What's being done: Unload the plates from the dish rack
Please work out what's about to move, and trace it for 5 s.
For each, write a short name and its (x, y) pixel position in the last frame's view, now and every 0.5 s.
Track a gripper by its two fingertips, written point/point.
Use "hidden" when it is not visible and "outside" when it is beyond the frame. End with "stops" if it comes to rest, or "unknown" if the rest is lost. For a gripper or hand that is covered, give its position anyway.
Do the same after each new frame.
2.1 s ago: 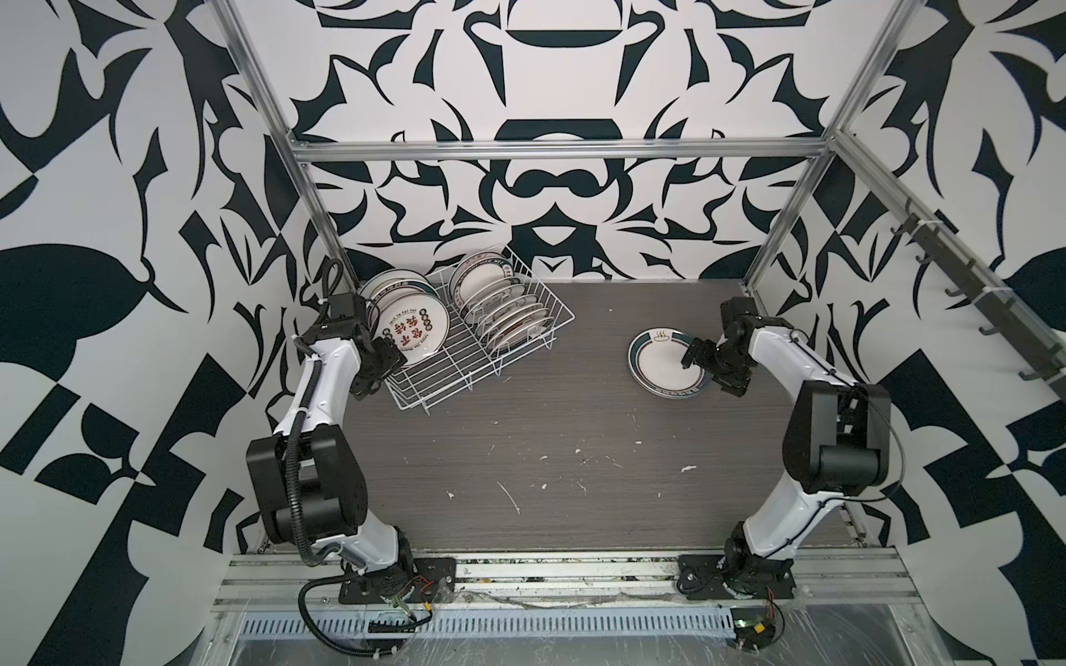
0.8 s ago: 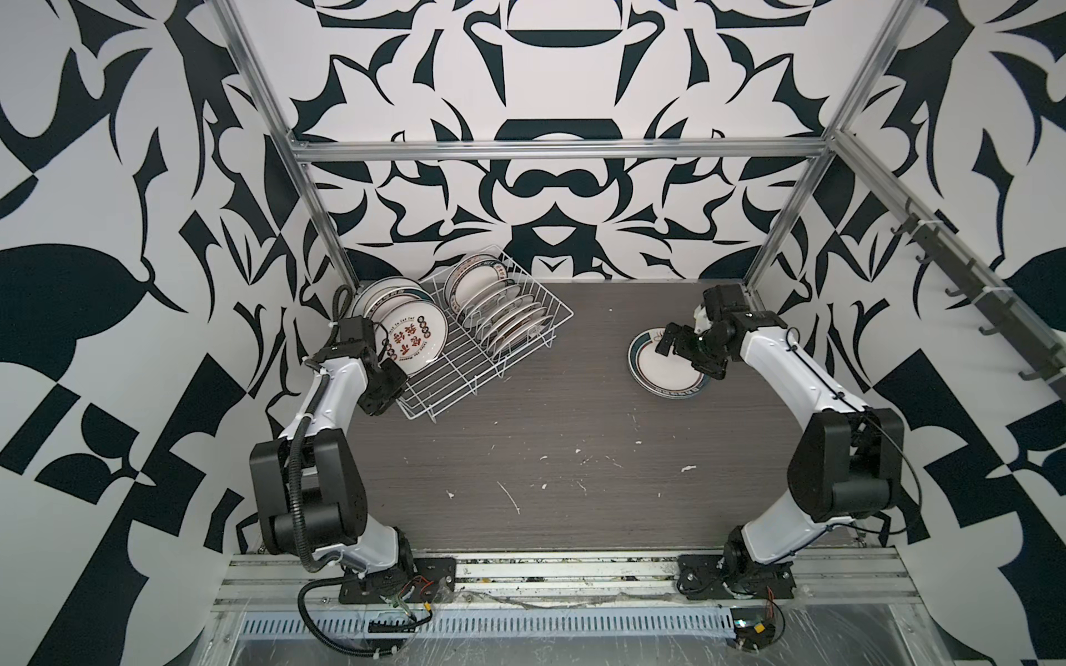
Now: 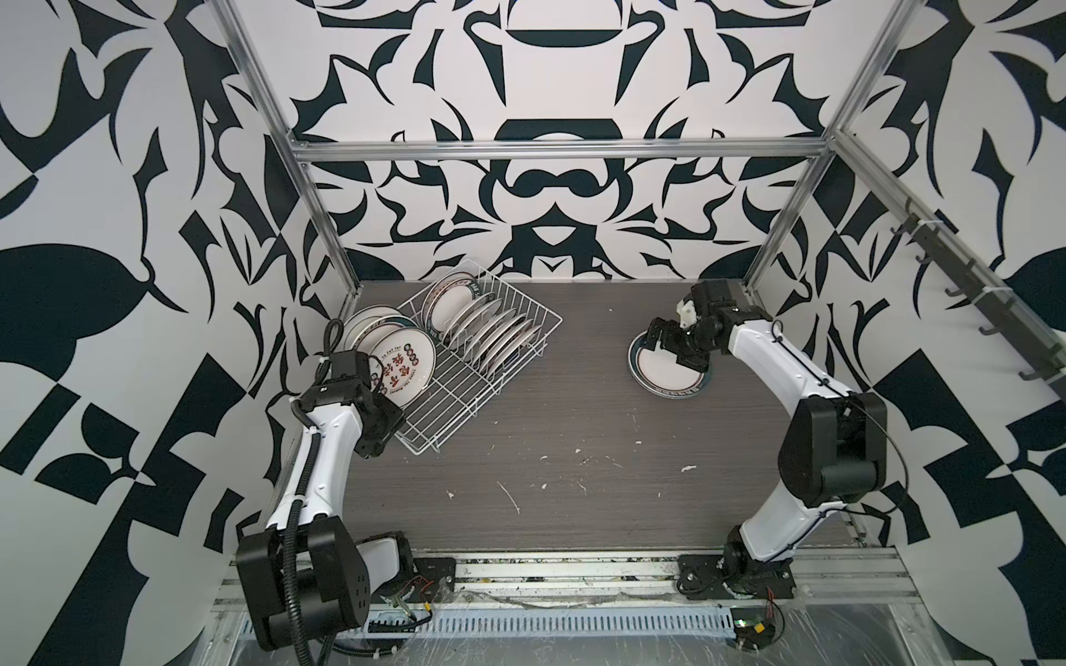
white plate with red characters: (400, 366) (400, 368) (398, 368) (398, 368) (402, 363) (406, 358) (409, 347) (409, 332) (451, 336) (479, 338) (503, 340)
left gripper: (401, 420)/(395, 426) (393, 371)/(385, 385) (400, 338)/(398, 356) (406, 328)/(405, 348) (405, 332)/(403, 349) (404, 336)/(401, 349) (402, 341)/(398, 352) (399, 346)/(396, 355) (430, 358)/(423, 361) (457, 360)/(449, 362) (478, 356)/(470, 360)
right gripper: (643, 341)/(661, 353) (645, 343)/(663, 355) (638, 350)/(658, 361) (635, 358)/(655, 368) (633, 361)/(653, 370) (630, 364)/(652, 372) (619, 360)/(640, 370) (601, 352)/(622, 364) (548, 335)/(568, 355) (522, 338)/(536, 351) (521, 345)/(531, 353)

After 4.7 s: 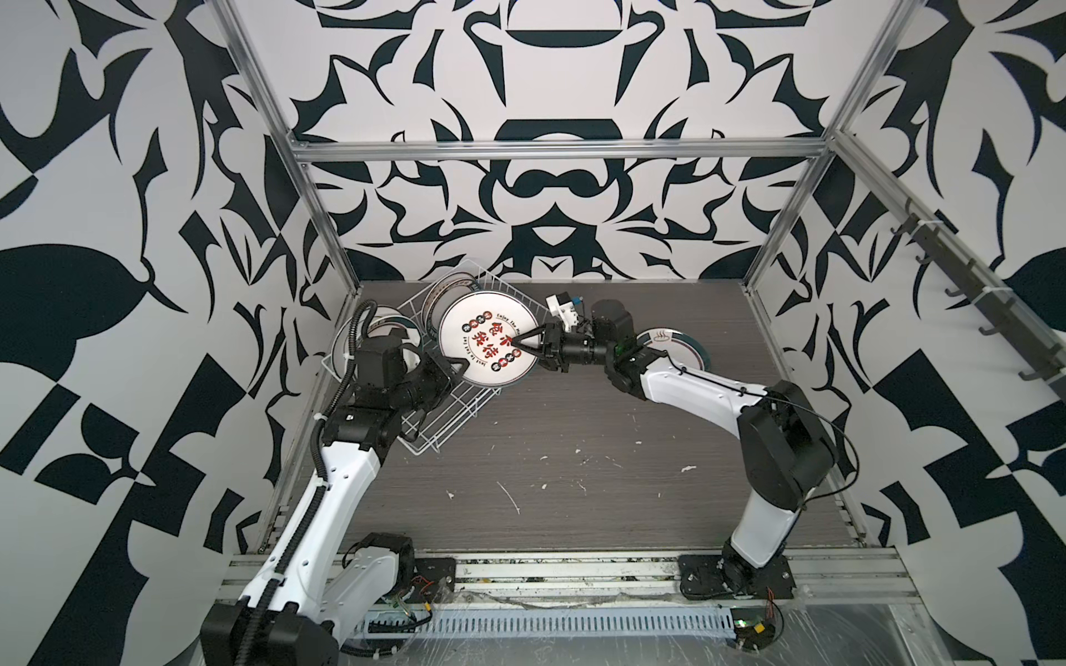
white plate with red characters: (490, 338) (511, 341) (638, 336) (680, 359) (681, 362) (675, 363) stops
left gripper: (468, 361)/(460, 363) (485, 353)/(476, 358) (449, 364)/(435, 380) (424, 357)/(424, 379) (411, 352)/(416, 377) (408, 351)/(413, 376) (409, 343)/(412, 366) (410, 328)/(410, 348) (405, 327)/(403, 347) (400, 327)/(397, 347) (395, 328)/(392, 346)
right gripper: (511, 340)/(523, 350) (528, 348)/(536, 355) (649, 345)/(657, 352) (692, 365)/(700, 370) (693, 367)/(701, 373) (689, 371)/(699, 378) (686, 371)/(697, 379) (683, 365)/(696, 375) (677, 366)/(692, 376) (671, 367)/(687, 377) (667, 367)/(684, 377)

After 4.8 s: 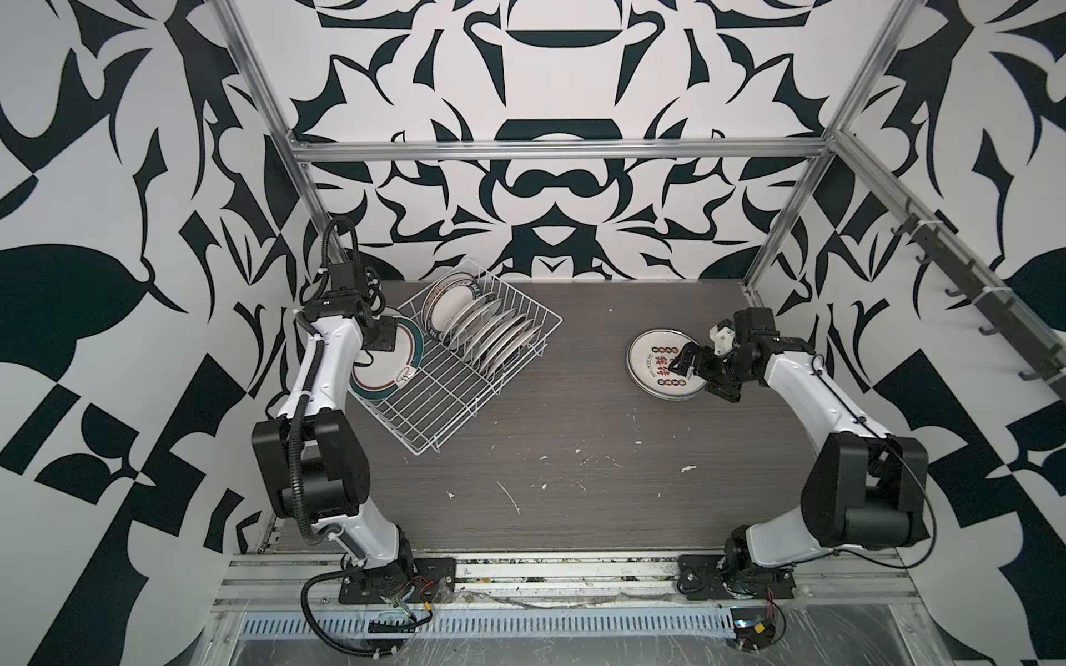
plate with teal and red rim: (386, 356) (391, 349) (395, 343) (399, 341) (401, 329) (459, 342) (500, 341) (516, 335) (518, 330) (580, 322) (672, 346)
left gripper: (396, 326)/(393, 346) (394, 330)/(391, 346) (392, 333)/(390, 346) (395, 334)/(393, 347) (393, 340)/(390, 351) (442, 357)/(436, 363) (483, 357)/(475, 362) (499, 352)/(491, 357) (506, 348)/(498, 358) (485, 328)/(490, 349) (439, 326)/(440, 351)
right gripper: (668, 368)/(685, 378) (665, 366)/(683, 376) (662, 364)/(681, 375) (659, 362)/(677, 374) (655, 354)/(675, 372) (599, 348)/(616, 366) (551, 350)/(567, 367) (538, 342)/(547, 350) (543, 337)/(551, 343) (605, 329)/(614, 337) (692, 351)/(699, 358)

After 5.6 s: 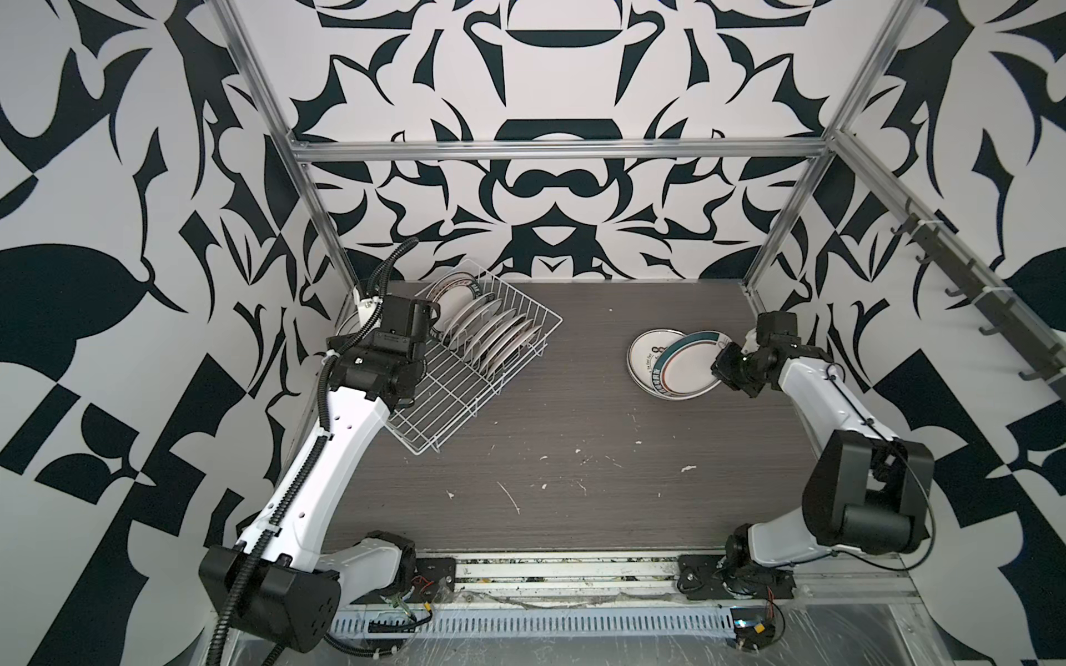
plate with teal and red rim: (691, 363) (678, 361) stops
white plate with black characters: (371, 345) (371, 345) (371, 345) (371, 345) (371, 345) (371, 345) (371, 345) (375, 343) (381, 336) (373, 339) (379, 310)
left gripper: (428, 331)/(425, 358) (426, 331)/(423, 358) (422, 333)/(420, 359) (406, 322)/(405, 346) (389, 311)/(389, 332) (378, 311)/(376, 333) (378, 313)/(375, 335) (375, 320)/(373, 335) (380, 326)/(378, 340) (371, 328)/(370, 341) (370, 320)/(367, 331)
right gripper: (711, 366)/(718, 373) (700, 370)/(708, 375) (693, 372)/(701, 379) (688, 373)/(700, 381) (687, 364)/(700, 374) (680, 361)/(695, 373) (678, 360)/(695, 373) (676, 358)/(693, 371) (673, 356)/(690, 371) (667, 354)/(685, 370) (651, 342)/(672, 363)

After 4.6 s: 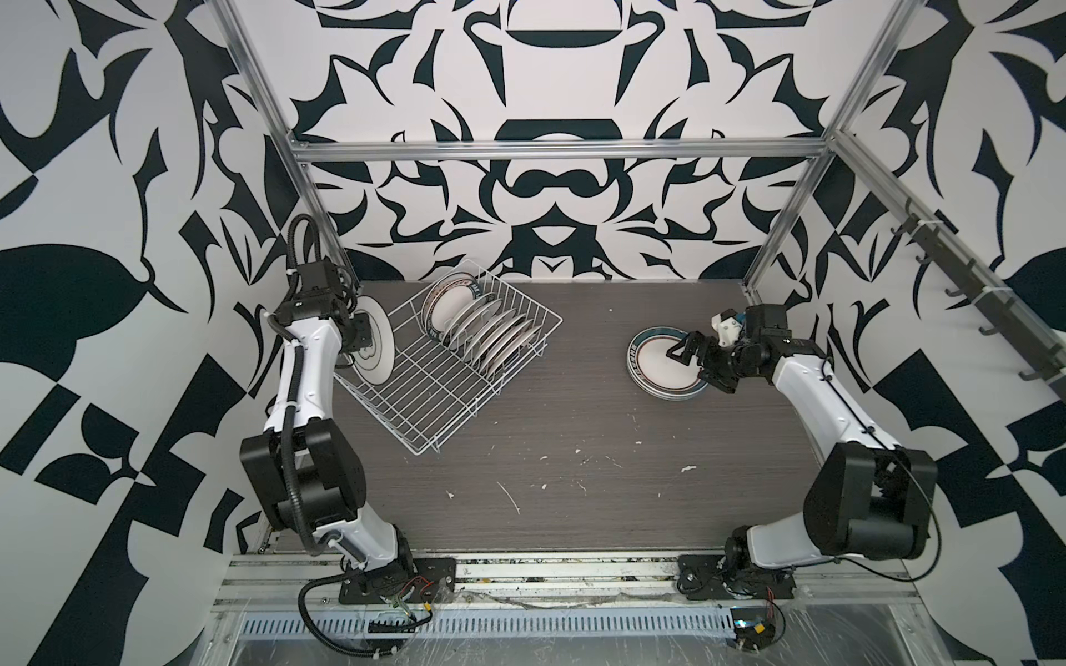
white plate with black characters: (371, 340) (387, 311) (440, 332) (470, 348) (490, 346) (522, 342) (581, 331) (681, 348) (694, 366) (688, 363) (681, 365)
left gripper: (370, 328)/(368, 341) (376, 323)/(372, 333) (422, 349)/(414, 355) (451, 366)/(443, 369) (471, 363)/(462, 368) (475, 356)/(470, 366) (465, 340)/(470, 360) (456, 341)/(460, 363) (456, 349)/(456, 370) (460, 352)/(460, 374) (460, 357)/(460, 377)
right gripper: (666, 353)/(685, 370) (638, 342)/(660, 363) (561, 345)/(581, 365) (523, 344)/(540, 362) (516, 340)/(528, 350) (543, 337)/(553, 344) (603, 326)/(611, 335) (701, 350)/(708, 356) (715, 363)/(722, 370) (710, 364)/(717, 371) (705, 370)/(712, 375)

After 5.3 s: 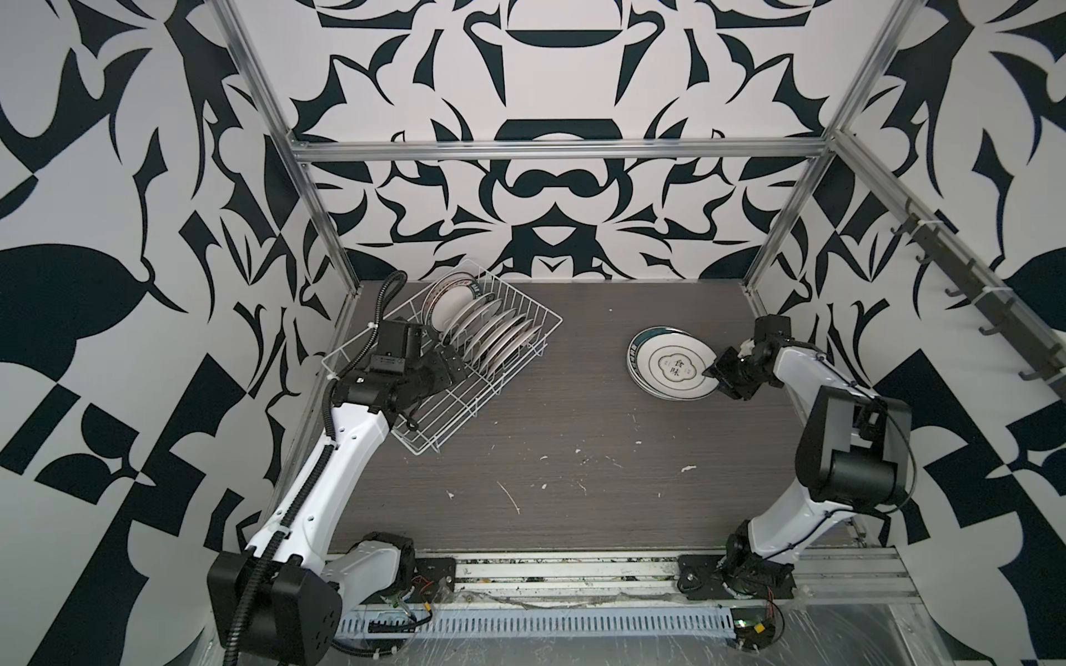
left gripper: (461, 358)/(461, 378) (466, 361)/(466, 381) (485, 360)/(485, 383) (522, 356)/(518, 379) (537, 351)/(530, 374) (540, 347)/(530, 369) (544, 345)/(534, 366) (548, 342)/(538, 364) (545, 340)/(535, 361) stops
right gripper: (703, 371)/(710, 378) (688, 363)/(700, 373) (686, 353)/(700, 365) (685, 359)/(700, 369) stops

